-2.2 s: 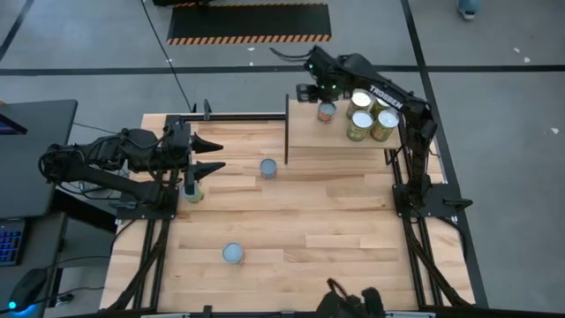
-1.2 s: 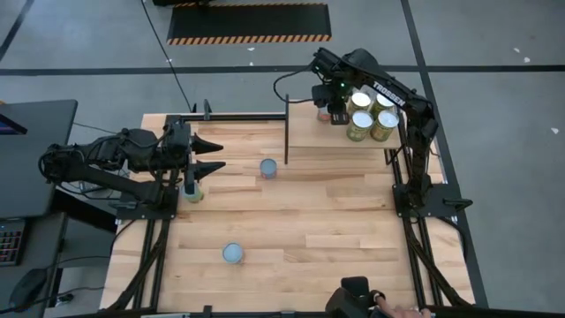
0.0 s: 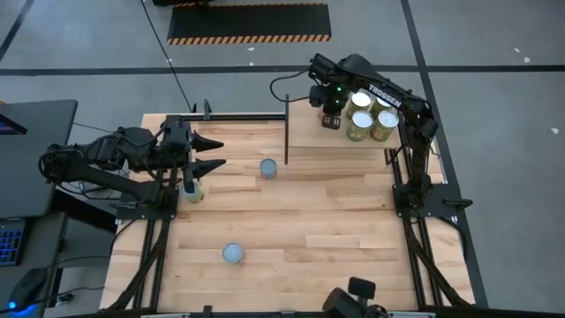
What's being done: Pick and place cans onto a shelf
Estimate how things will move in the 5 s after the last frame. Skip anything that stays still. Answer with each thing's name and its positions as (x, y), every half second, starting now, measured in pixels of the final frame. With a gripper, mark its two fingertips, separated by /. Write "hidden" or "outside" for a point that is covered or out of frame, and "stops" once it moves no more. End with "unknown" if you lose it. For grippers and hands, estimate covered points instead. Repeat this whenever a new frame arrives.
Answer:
robot's left gripper: (224, 145)/(226, 160) (224, 145)/(226, 160) (225, 147)/(226, 162) (225, 155)/(224, 172) (224, 194)/(217, 210) (220, 241)/(214, 255) (221, 240)/(216, 256) (230, 194)/(232, 210) (219, 173)/(223, 187) stops
robot's right gripper: (328, 116)/(328, 115) (331, 112)/(332, 111) (332, 113)/(333, 112) (329, 108)/(333, 102) (289, 145)/(291, 137) (269, 232)/(268, 217) (264, 216)/(265, 193) (251, 185)/(250, 163) (265, 179)/(263, 160) (266, 179)/(265, 161) (268, 186)/(266, 172)

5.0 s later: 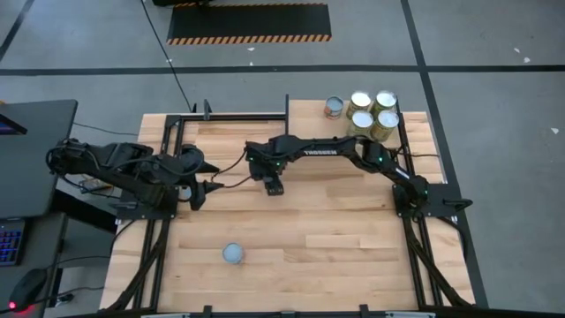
robot's left gripper: (220, 171)/(224, 185) (229, 162)/(232, 176) (231, 164)/(234, 178) (231, 164)/(233, 179) (231, 165)/(233, 179) (231, 167)/(233, 181) (194, 176)/(203, 187) (178, 180)/(198, 188) (181, 181)/(202, 187) (180, 181)/(199, 191) (183, 189)/(196, 197)
robot's right gripper: (268, 186)/(266, 172) (281, 166)/(279, 149) (321, 124)/(324, 108) (329, 134)/(330, 120) (331, 137)/(332, 119) (326, 131)/(329, 113) (304, 169)/(305, 148) (302, 217)/(299, 191) (294, 206)/(293, 181) (294, 207)/(293, 182) (304, 228)/(302, 202)

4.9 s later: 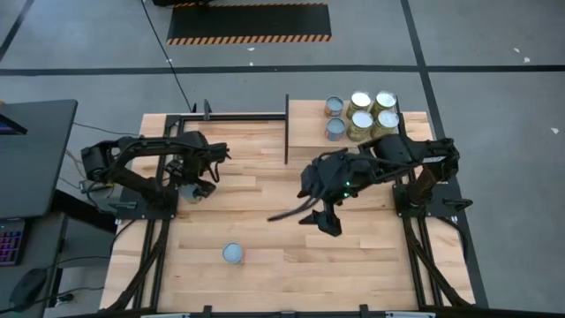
green-label can: (192, 192) (214, 181) (267, 171) hidden hidden hidden (270, 230) hidden hidden hidden (280, 219)
robot's left gripper: (182, 188)/(196, 197) (210, 177)/(221, 187) (253, 166)/(260, 180) (268, 204)/(260, 221) (272, 212)/(260, 225) (272, 217)/(259, 234) (245, 218)/(247, 240) (253, 238)/(258, 245) (263, 232)/(264, 233) (261, 202)/(261, 202) (231, 173)/(231, 173)
robot's right gripper: (300, 223)/(299, 197) (324, 219)/(324, 192) (343, 198)/(343, 171) (339, 208)/(341, 182) (345, 231)/(348, 206) (341, 242)/(341, 215) (334, 243)/(332, 216) (332, 239)/(330, 211) (327, 234)/(327, 206) (319, 231)/(318, 205) (285, 205)/(283, 183)

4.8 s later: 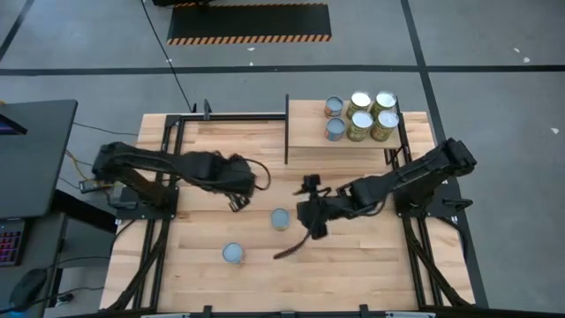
green-label can: (280, 219) (280, 219) (281, 222) (284, 228) (286, 230) (286, 230) (283, 214) (288, 160) (303, 112) (305, 109) (306, 107)
robot's left gripper: (237, 183)/(237, 184) (227, 164)/(227, 164) (226, 164)/(226, 164) (220, 165)/(220, 165) (210, 154)/(211, 156) (207, 151)/(212, 157) (207, 147)/(212, 154) (216, 137)/(221, 144) (219, 126)/(227, 135) (230, 121)/(238, 129) (229, 120)/(239, 129)
robot's right gripper: (298, 218)/(295, 195) (275, 200)/(271, 179) (275, 208)/(270, 188) (294, 241)/(287, 222) (284, 241)/(276, 218) (287, 240)/(278, 219) (283, 235)/(278, 218) (285, 163)/(287, 145) (303, 107)/(308, 92) stops

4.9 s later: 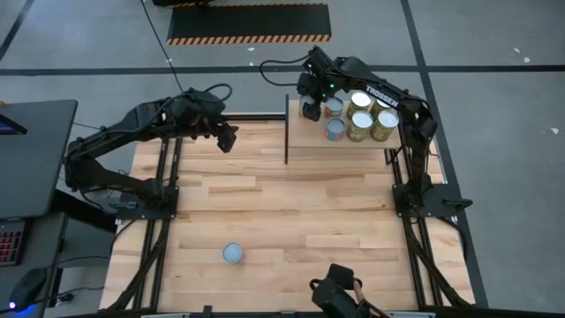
red and white soup can: (233, 254) (233, 254) (233, 254) (233, 254) (233, 254) (234, 252) (247, 245) (283, 232) (291, 230) (292, 230) (294, 224)
robot's left gripper: (229, 119)/(239, 128) (232, 124)/(240, 134) (227, 139)/(234, 150) (207, 190)/(209, 205) (204, 249)/(205, 265) (216, 268)/(219, 283) (244, 242)/(246, 255) (271, 216)/(272, 229) (241, 188)/(243, 202) (228, 174)/(232, 187) (233, 167)/(239, 180)
robot's right gripper: (303, 111)/(309, 96) (301, 107)/(307, 91) (291, 102)/(298, 84) (271, 148)/(275, 128) (296, 210)/(293, 187) (318, 259)/(313, 233) (315, 259)/(313, 232) (310, 246)/(312, 220) (295, 251)/(293, 224) (290, 247)/(284, 222) (291, 242)/(286, 218)

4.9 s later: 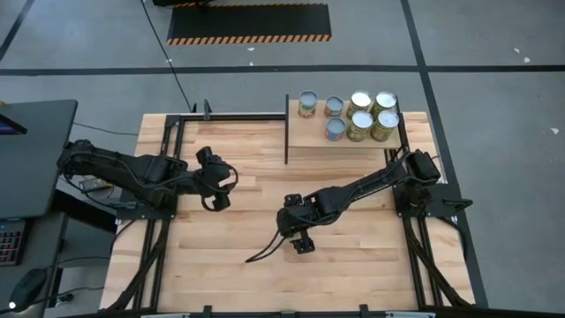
red and white soup can: (293, 231) (296, 197) (298, 163) (301, 129) (305, 127) stops
robot's left gripper: (233, 169)/(238, 182) (233, 164)/(239, 175) (231, 164)/(234, 170) (234, 149)/(236, 153) (233, 137)/(238, 146) (235, 129)/(241, 139) stops
robot's right gripper: (290, 242)/(285, 218) (292, 242)/(288, 221) (296, 224)/(291, 208) (303, 141)/(306, 125) (309, 134)/(312, 121) (309, 132)/(313, 116) (325, 130)/(330, 117) (334, 128)/(335, 127) (334, 129)/(334, 129) (329, 119)/(329, 119) (299, 121)/(299, 120)

